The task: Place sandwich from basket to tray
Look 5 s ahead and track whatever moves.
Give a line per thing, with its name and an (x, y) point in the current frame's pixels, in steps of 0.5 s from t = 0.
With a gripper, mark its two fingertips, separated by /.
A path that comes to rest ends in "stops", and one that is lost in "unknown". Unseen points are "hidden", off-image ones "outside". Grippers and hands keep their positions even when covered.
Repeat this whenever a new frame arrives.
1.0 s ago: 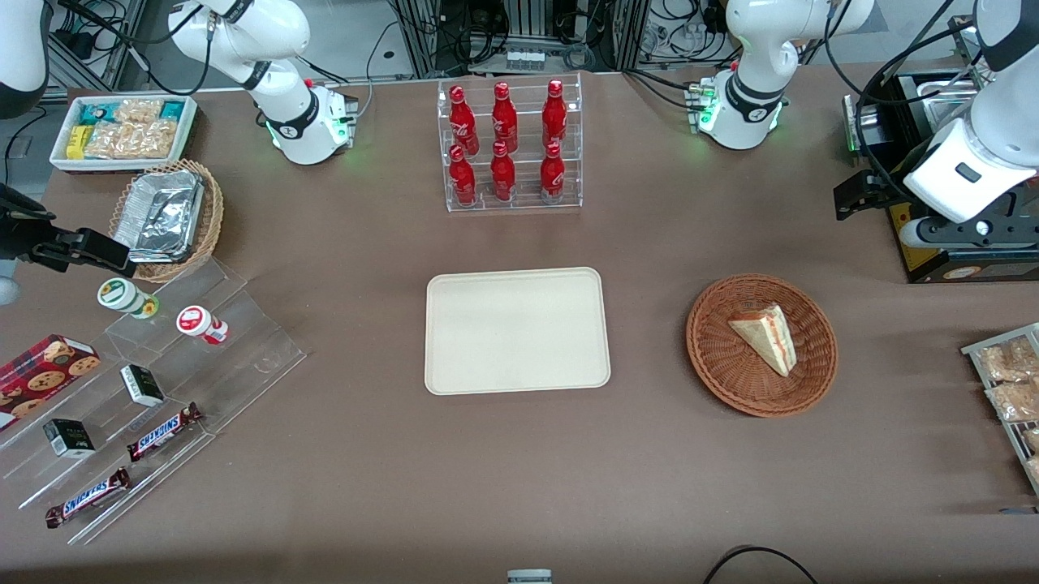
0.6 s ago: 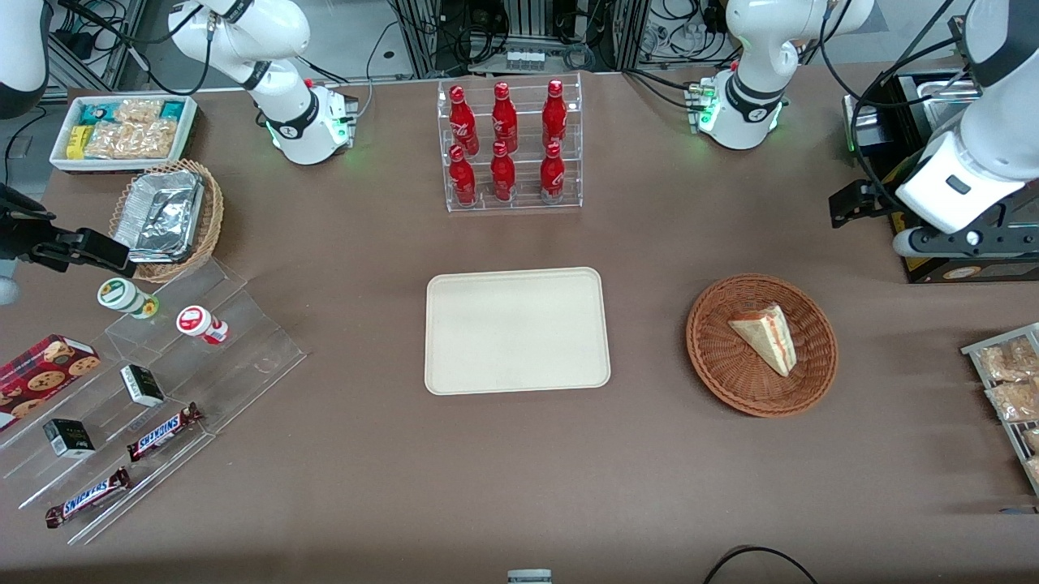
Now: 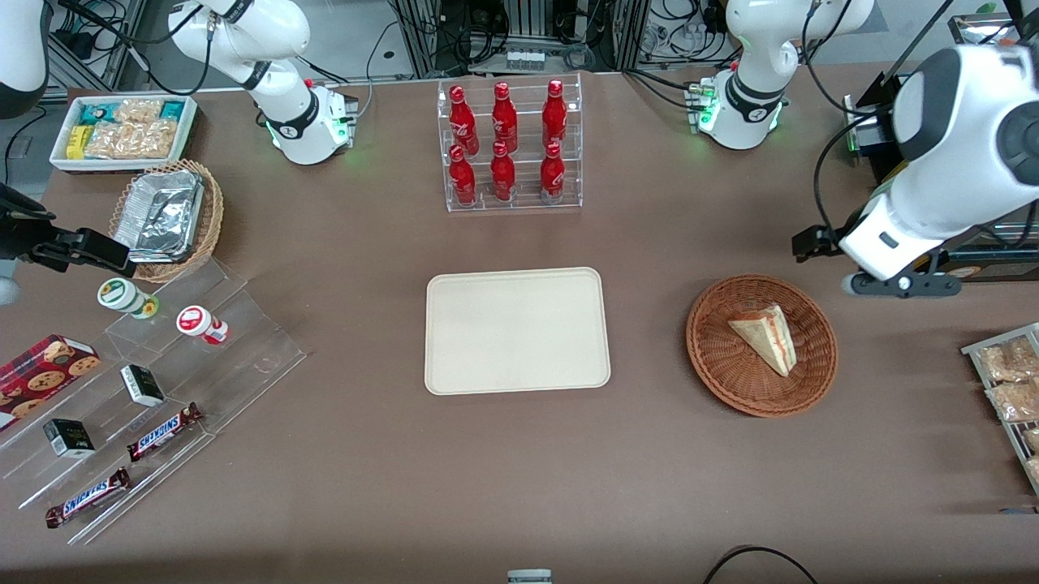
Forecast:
triangular sandwich: (766, 337) (766, 337) (766, 337) (766, 337) (766, 337) (766, 337) (766, 337) (762, 335) (754, 332) (687, 331) (602, 328)
gripper: (801, 257)/(859, 258) (774, 289)/(827, 291) (761, 302)/(810, 303) (760, 310)/(806, 304) (760, 326)/(796, 303) (754, 330)/(787, 305) (753, 335)/(781, 312) (760, 328)/(771, 319) (751, 320)/(759, 315) (682, 305)/(689, 302) (598, 301)/(606, 300)

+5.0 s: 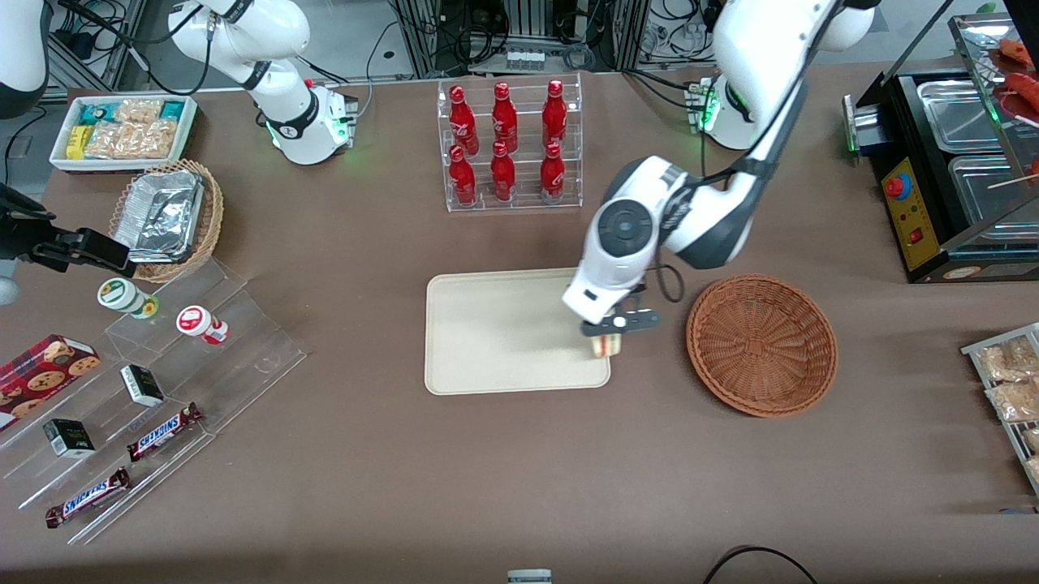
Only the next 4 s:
triangular sandwich: (602, 328) (544, 324) (525, 323) stops
gripper: (598, 301)/(606, 300) (536, 297)/(543, 296) (519, 300)/(526, 299) (515, 306)/(527, 303) (499, 312)/(538, 301) (494, 300)/(540, 289) (558, 298)/(610, 294) (714, 305)/(775, 310) (799, 280)/(862, 288)

